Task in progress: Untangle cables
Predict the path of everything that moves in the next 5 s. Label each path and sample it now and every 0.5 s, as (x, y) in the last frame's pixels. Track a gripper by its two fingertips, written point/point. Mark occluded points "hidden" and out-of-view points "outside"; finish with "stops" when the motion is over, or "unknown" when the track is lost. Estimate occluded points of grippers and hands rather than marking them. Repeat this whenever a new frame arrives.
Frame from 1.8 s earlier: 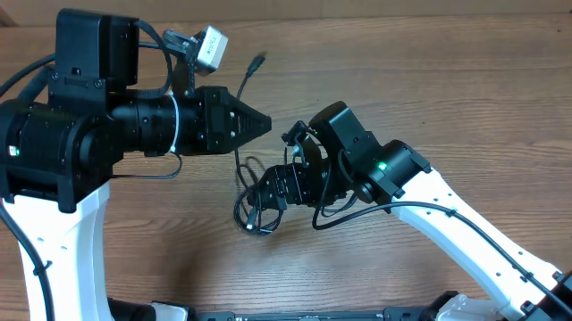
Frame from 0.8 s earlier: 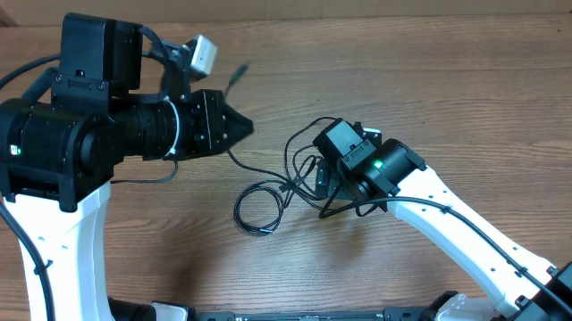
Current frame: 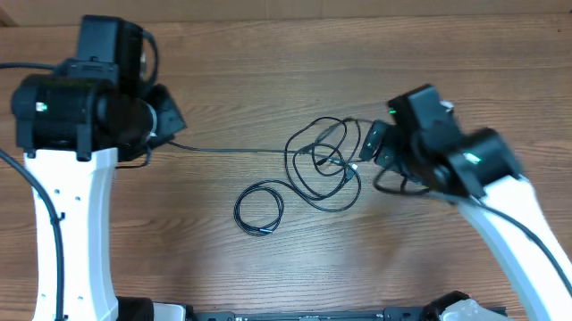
short black USB cable: (259, 147) (268, 157) (201, 169) (218, 153) (225, 137) (221, 138) (215, 141) (213, 140) (214, 136) (214, 139) (213, 146)
robot's left gripper: (164, 130)/(164, 130) (155, 130)/(156, 130) (167, 129)/(167, 129) (225, 106)/(225, 106) (228, 81)/(228, 81) (231, 85)/(231, 85) (212, 81)/(212, 81) (215, 83)/(215, 83) (226, 97)/(226, 97) (216, 104)/(216, 104) (207, 102)/(207, 102)
robot's right gripper: (371, 146)/(418, 165) (384, 127)/(428, 142) (372, 141)/(416, 156) (307, 152)/(348, 165) (284, 158)/(325, 169) (283, 163)/(323, 171) (273, 186)/(310, 185) (252, 195)/(291, 188) (258, 166)/(300, 162) (268, 154)/(311, 156) (269, 149)/(313, 155)

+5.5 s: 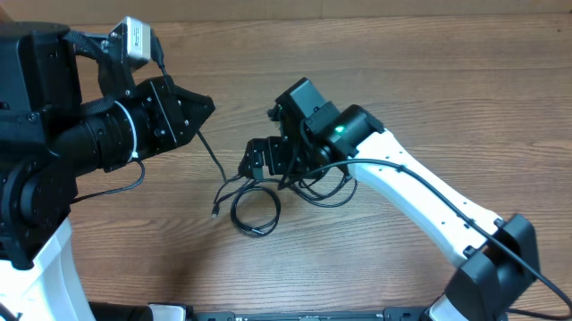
short black USB cable: (211, 152) (211, 158) (211, 165) (202, 165) (195, 163) (206, 157) (213, 155) (217, 152) (221, 148) (225, 147) (230, 147)
robot's left gripper: (211, 104)/(211, 104) (216, 106)/(216, 106) (205, 103)/(206, 103) (183, 78)/(183, 78) (197, 63)/(197, 63) (227, 44)/(227, 44) (239, 20)/(239, 20) (240, 8)/(240, 8) (246, 24)/(246, 24) (247, 5)/(247, 5) outside
robot's right gripper: (244, 175)/(284, 173) (256, 190)/(283, 188) (270, 205)/(288, 203) (262, 220)/(281, 217) (228, 226)/(245, 221) (219, 241)/(234, 235) (219, 242)/(234, 236) (229, 236)/(243, 230) (229, 204)/(242, 202) (221, 221)/(233, 219) (224, 232)/(240, 227)

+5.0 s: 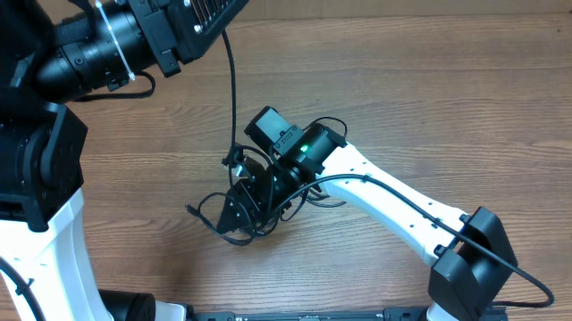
short black USB cable: (230, 147) (227, 147) (226, 147) (229, 143) (237, 134) (245, 165) (270, 173) (282, 167) (283, 170) (284, 173) (291, 172)
robot's left gripper: outside outside outside outside (249, 19)/(250, 19) (188, 74)/(190, 73) (156, 96)/(210, 71) (239, 105)/(275, 100) (286, 142)/(311, 145) (284, 145)/(308, 158) (300, 154)/(301, 155)
robot's right gripper: (224, 232)/(240, 227) (222, 232)/(235, 228) (221, 237)/(232, 233) (226, 240)/(242, 233) (290, 193)/(314, 193) (330, 184)/(331, 184) (334, 168)/(335, 168) (328, 132)/(328, 132) (323, 130)/(324, 130) (317, 135)/(318, 135) (317, 136)/(321, 137)

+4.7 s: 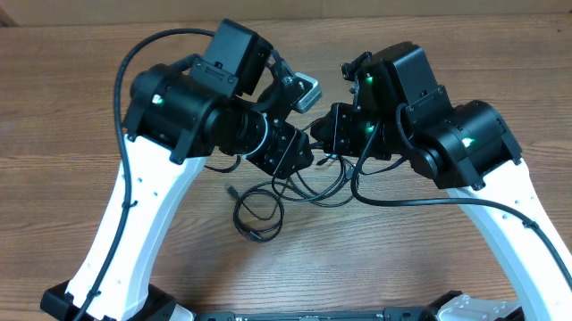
short black USB cable: (286, 173) (291, 170) (292, 163) (299, 161) (314, 165) (316, 165) (318, 167) (320, 173) (321, 177) (325, 165) (344, 129)
robot's left gripper: (290, 149)/(308, 159) (300, 152)/(300, 152) (291, 136)/(292, 137) (261, 125)/(261, 125) (252, 132)/(286, 139) (226, 131)/(283, 136) (216, 129)/(274, 129) stops
robot's right gripper: (316, 136)/(317, 136) (317, 136)/(322, 137) (316, 134)/(339, 137) (321, 133)/(341, 136) (327, 135)/(331, 136) (326, 137)/(368, 143) (299, 133)/(342, 131) (300, 134)/(328, 130) (320, 135)/(329, 134) (323, 111)/(325, 111) (341, 73)/(341, 73)

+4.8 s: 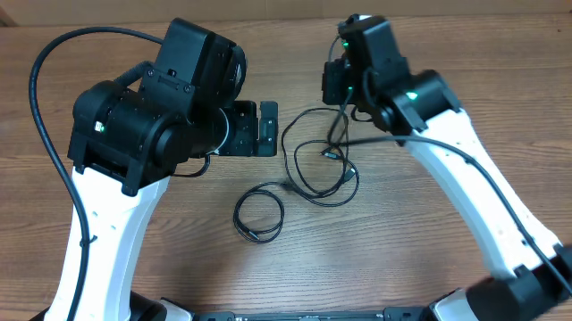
short black USB cable: (333, 138) (368, 111) (362, 147) (357, 146) (352, 144) (347, 143) (339, 143) (332, 143) (325, 142) (319, 142) (320, 147)
robot's left gripper: (214, 129)/(273, 129) (227, 132)/(284, 134) (295, 144)/(338, 169) (325, 159)/(361, 196) (342, 162)/(352, 173) (340, 155)/(340, 155) (323, 137)/(323, 137) (320, 135)/(320, 135) (316, 133)/(316, 133) (316, 143)/(316, 143) (315, 146)/(316, 146)
robot's right gripper: (335, 77)/(336, 77) (376, 65)/(376, 65) (376, 80)/(376, 80) (370, 78)/(370, 78) (370, 75)/(370, 75) (385, 85)/(386, 86) (406, 85)/(427, 103) (387, 96)/(432, 120) (365, 103)/(415, 125) (373, 96)/(421, 117) (358, 91)/(411, 97)

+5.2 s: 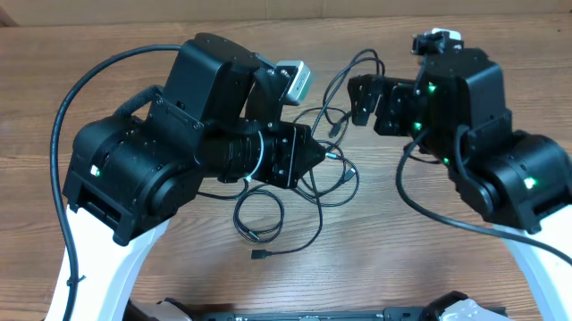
short black USB cable: (322, 150) (312, 147) (318, 148) (319, 155) (322, 150) (305, 133) (261, 157) (271, 156) (308, 157) (317, 166) (311, 183)
robot's left gripper: (318, 151)/(318, 151) (306, 145)/(307, 145) (313, 146)/(313, 146) (315, 152)/(316, 152) (315, 152)/(315, 152) (271, 148)/(272, 148) (247, 135)/(248, 135) (258, 136)/(258, 136) (319, 157)/(319, 157) (339, 181)/(339, 181) (319, 177)/(320, 178)
robot's right gripper: (355, 87)/(410, 91) (365, 78)/(423, 81) (362, 82)/(420, 80) (360, 77)/(419, 74) (381, 64)/(444, 65) (422, 59)/(489, 67) (498, 66)/(562, 92) (392, 75)/(438, 88) (347, 84)/(378, 101) (344, 66)/(372, 88) (349, 62)/(377, 85)

